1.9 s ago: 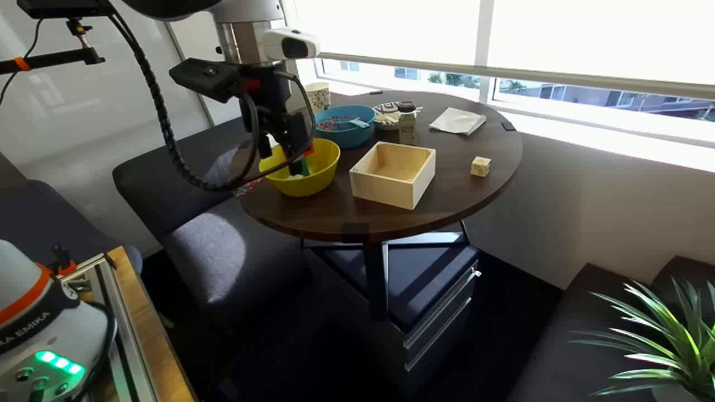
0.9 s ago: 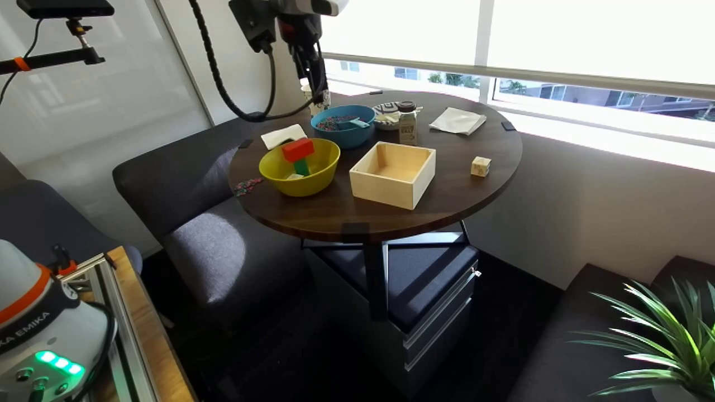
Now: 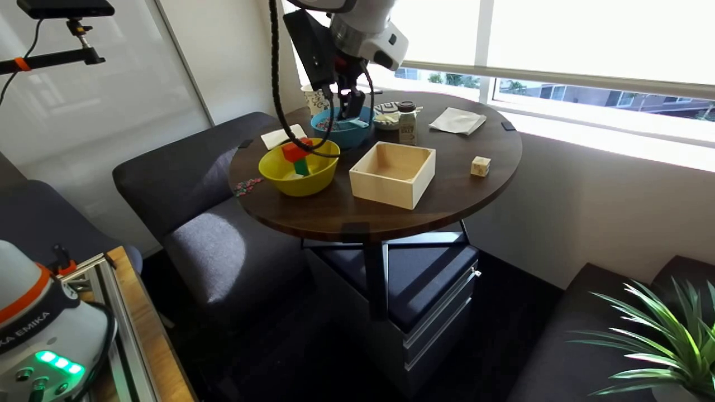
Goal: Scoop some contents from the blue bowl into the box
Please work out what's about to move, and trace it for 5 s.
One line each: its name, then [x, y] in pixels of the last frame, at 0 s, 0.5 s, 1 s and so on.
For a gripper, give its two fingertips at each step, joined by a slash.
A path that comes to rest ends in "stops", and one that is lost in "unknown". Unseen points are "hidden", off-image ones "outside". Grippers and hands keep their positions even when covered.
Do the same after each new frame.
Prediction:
light blue scoop: [351, 122] [351, 122] [351, 122] [351, 122] [351, 122] [351, 122] [351, 122] [353, 116] [342, 108] [329, 99] [338, 105]
gripper: [339, 120]/[325, 88] [349, 128]/[336, 96] [355, 135]/[345, 102] [369, 135]/[360, 102] [371, 139]/[364, 108] [369, 140]/[362, 110] [362, 133]/[359, 118] [356, 119]/[355, 114] [346, 99]/[345, 96] [331, 84]/[329, 81] [334, 92]/[331, 90]

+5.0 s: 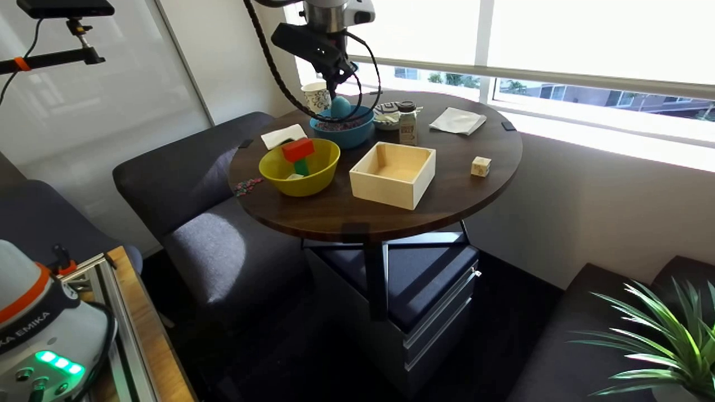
light blue scoop: [338, 105] [361, 100] [338, 108] [343, 107] [348, 114] [344, 122] [330, 125] [325, 123] [321, 122] [316, 121] [314, 118]
gripper: [334, 92]/[331, 90] [358, 80]/[355, 80] [326, 92]/[323, 91] [334, 88]/[331, 87] [339, 101]/[336, 101] [328, 117]/[325, 117] [310, 130]/[307, 129] [300, 127]/[298, 125] [293, 129]/[292, 127] [285, 123]/[284, 121] [282, 113]/[281, 111]

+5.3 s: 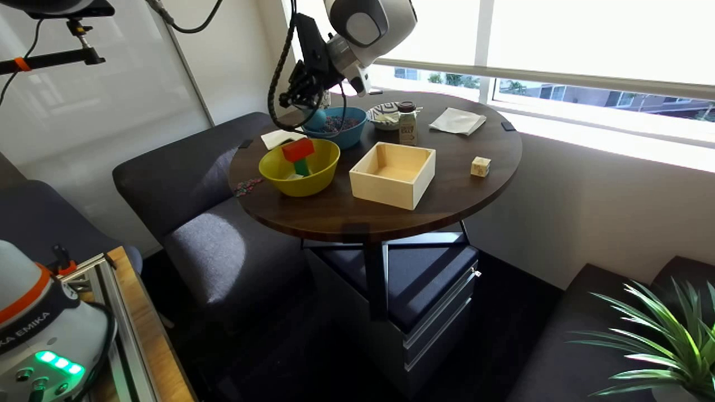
light blue scoop: [313, 116] [310, 111] [303, 97] [304, 65] [325, 45] [355, 49] [371, 83] [378, 120] [384, 139] [390, 148] [394, 144]
gripper: [282, 108]/[281, 105] [282, 101]/[281, 98] [275, 88]/[274, 84] [271, 58]/[270, 53] [291, 34]/[289, 29] [323, 40]/[321, 35] [339, 70]/[338, 65] [337, 117]/[335, 112] [349, 150]/[348, 146] [355, 157]/[354, 153] [358, 143]/[355, 140]

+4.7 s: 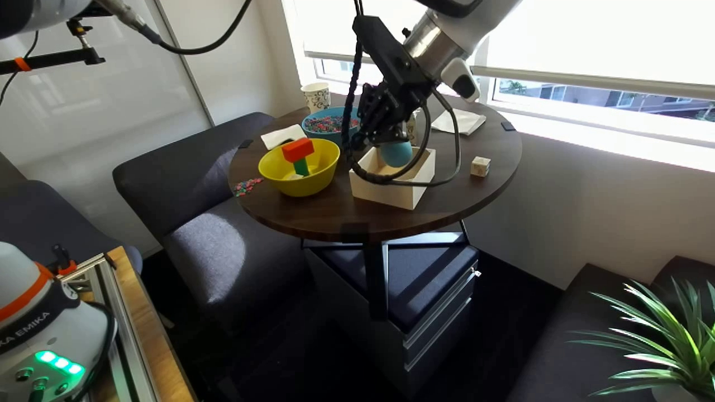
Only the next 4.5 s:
light blue scoop: [392, 151] [395, 141] [401, 135] [388, 127] [343, 107] [312, 96] [303, 95] [308, 96] [315, 99] [328, 104]
gripper: [356, 153]/[354, 149] [359, 141]/[357, 139] [371, 138]/[368, 138] [363, 124]/[359, 124] [313, 105]/[310, 104] [275, 81]/[272, 78] [280, 96]/[277, 93] [276, 103]/[274, 99] [292, 98]/[290, 94] [308, 110]/[306, 106]

